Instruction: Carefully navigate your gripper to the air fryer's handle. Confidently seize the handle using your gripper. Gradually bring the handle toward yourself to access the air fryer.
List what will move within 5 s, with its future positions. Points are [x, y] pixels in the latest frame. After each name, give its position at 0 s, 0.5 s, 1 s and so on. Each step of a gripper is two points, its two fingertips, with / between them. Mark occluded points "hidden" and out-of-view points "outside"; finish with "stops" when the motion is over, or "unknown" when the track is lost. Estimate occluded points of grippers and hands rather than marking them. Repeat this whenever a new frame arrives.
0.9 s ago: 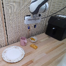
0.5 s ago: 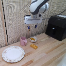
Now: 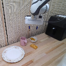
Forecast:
gripper: [37, 29]/[30, 28] [38, 28]/[32, 28] [40, 29]/[34, 28] [42, 30]/[38, 28] [47, 28]/[42, 26] [51, 28]/[47, 26] [53, 29]/[49, 27] [55, 31]/[51, 29] [55, 31]/[51, 30] [55, 32]/[52, 31] [55, 32]/[53, 32]

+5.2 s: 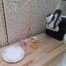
black air fryer drawer: [55, 32] [55, 32] [55, 32] [55, 32] [54, 32] [53, 32] [52, 32] [51, 33] [51, 34] [50, 34] [50, 35]
gripper: [55, 32]/[53, 32] [55, 32]/[53, 32] [55, 32]/[53, 32] [54, 33]/[52, 32] [52, 33]/[50, 33] [51, 33]/[49, 33] [50, 33]/[49, 33] [50, 34]/[48, 33] [48, 35]/[46, 34] [48, 35]/[46, 35] [48, 36]/[46, 35]

